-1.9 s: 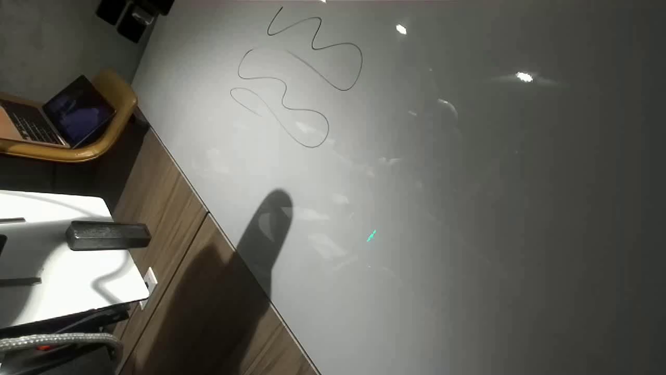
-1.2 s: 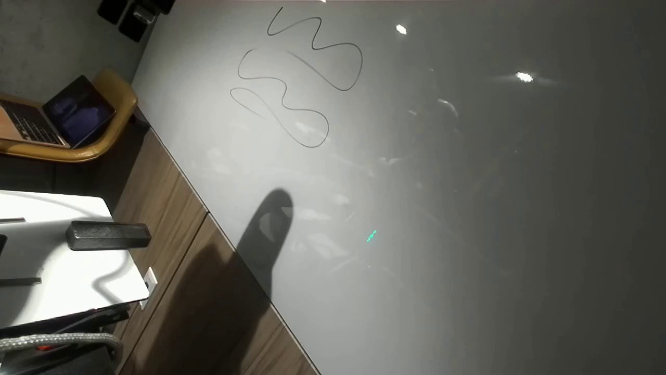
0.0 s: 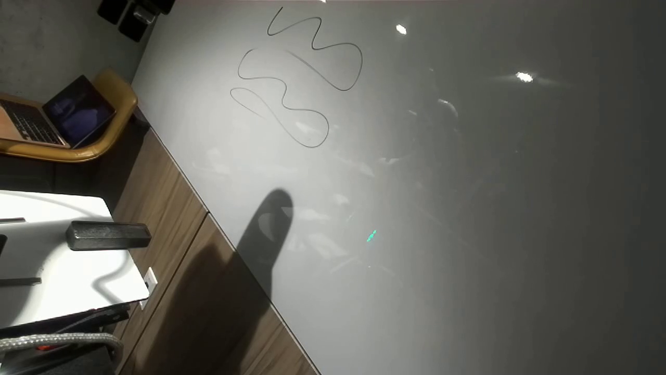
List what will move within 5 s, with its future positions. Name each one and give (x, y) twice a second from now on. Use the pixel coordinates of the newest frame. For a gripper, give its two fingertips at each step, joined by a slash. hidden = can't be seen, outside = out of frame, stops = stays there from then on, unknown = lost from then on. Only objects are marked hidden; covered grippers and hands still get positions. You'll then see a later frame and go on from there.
gripper: (128, 36)/(107, 21) (128, 36)/(107, 21) (128, 36)/(107, 21) (128, 36)/(107, 21) (128, 36)/(107, 21) (128, 36)/(107, 21) (138, 46)/(113, 29) (145, 86)/(116, 67) (127, 133)/(100, 111) (122, 142)/(96, 119) (121, 143)/(94, 120)

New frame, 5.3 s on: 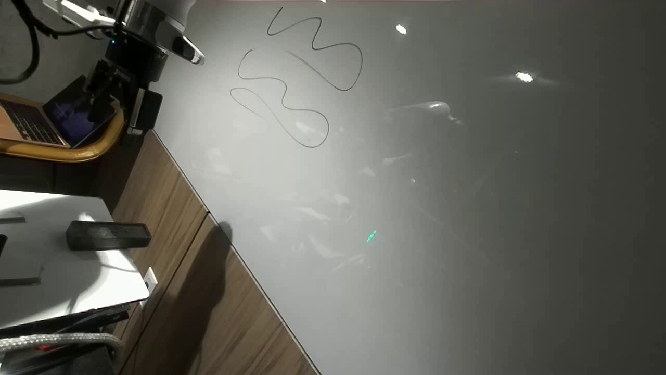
gripper: (124, 145)/(96, 124) (130, 158)/(105, 138) (129, 188)/(107, 168) (120, 214)/(99, 191) (107, 228)/(87, 205) (104, 237)/(86, 212) (108, 245)/(93, 220) (115, 240)/(100, 215) (117, 240)/(102, 215) (115, 242)/(100, 217) (113, 242)/(100, 221)

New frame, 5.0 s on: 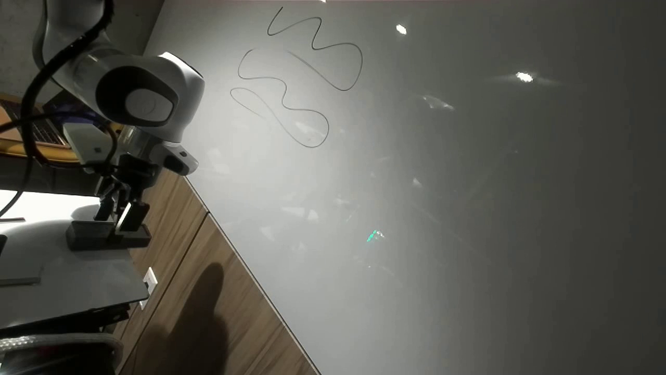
black whiteboard eraser: (108, 235) (110, 236) (115, 221) (123, 165) (160, 109) (211, 66) (250, 21) (261, 22) (269, 32) (270, 33) (264, 27)
gripper: (113, 242)/(100, 221) (110, 242)/(102, 227) (117, 227)/(108, 213) (122, 168)/(108, 158) (165, 111)/(148, 104) (219, 66)/(203, 62) (258, 20)/(243, 19) (271, 14)/(257, 15) (278, 31)/(264, 31) (276, 29)/(262, 29) (269, 20)/(256, 21)

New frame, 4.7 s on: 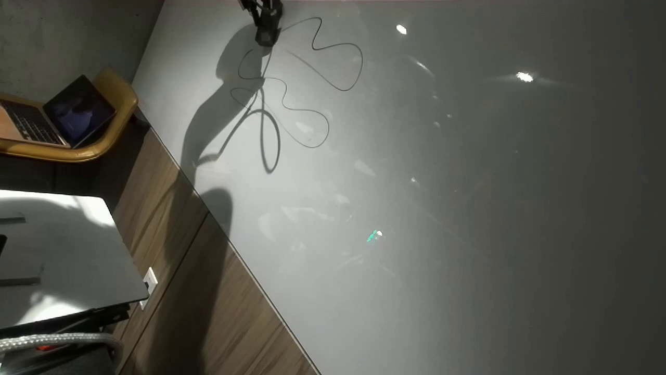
black whiteboard eraser: (268, 30) (263, 26) (268, 37) (314, 43) (344, 53) (346, 63) (343, 63) (339, 64) (320, 54) (309, 45) (320, 48)
gripper: (274, 26)/(260, 26) (268, 20)/(255, 21) (274, 33)/(261, 35) (318, 41)/(303, 46) (351, 40)/(335, 46) (357, 51)/(340, 58) (361, 61)/(344, 67) (357, 61)/(341, 67) (324, 47)/(310, 53) (302, 23)/(288, 30) (303, 14)/(288, 21)

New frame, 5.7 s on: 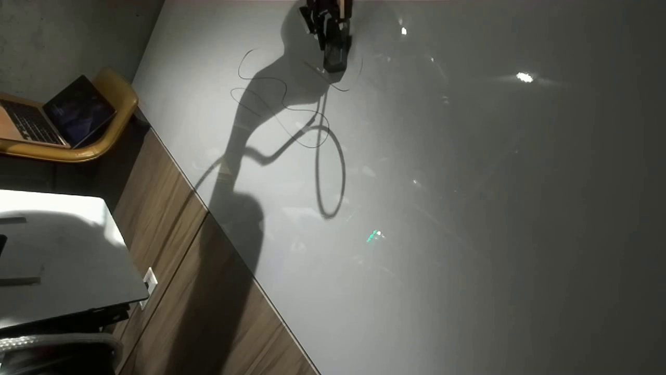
black whiteboard eraser: (336, 53) (357, 80) (369, 108) (343, 94) (314, 72) (279, 61) (244, 65) (235, 72) (239, 75) (259, 73) (281, 91)
gripper: (342, 43)/(326, 50) (363, 71)/(346, 77) (379, 100)/(361, 105) (350, 86)/(334, 91) (318, 65)/(304, 69) (282, 52)/(269, 56) (248, 62)/(236, 64) (238, 72)/(226, 73) (242, 72)/(230, 73) (263, 69)/(251, 71) (286, 87)/(273, 90)

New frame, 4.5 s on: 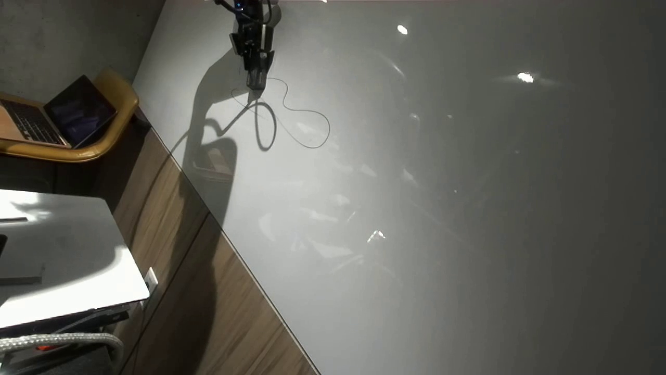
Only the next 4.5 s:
black whiteboard eraser: (258, 72) (280, 89) (296, 110) (312, 131) (325, 145) (329, 137) (313, 120) (281, 105) (255, 99) (247, 94)
gripper: (262, 69)/(249, 71) (284, 85)/(271, 88) (315, 132)/(301, 133) (311, 169)/(297, 167) (334, 138)/(318, 138) (335, 135)/(319, 134) (319, 118)/(303, 119) (279, 103)/(265, 103) (258, 100)/(245, 99) (243, 96)/(231, 96)

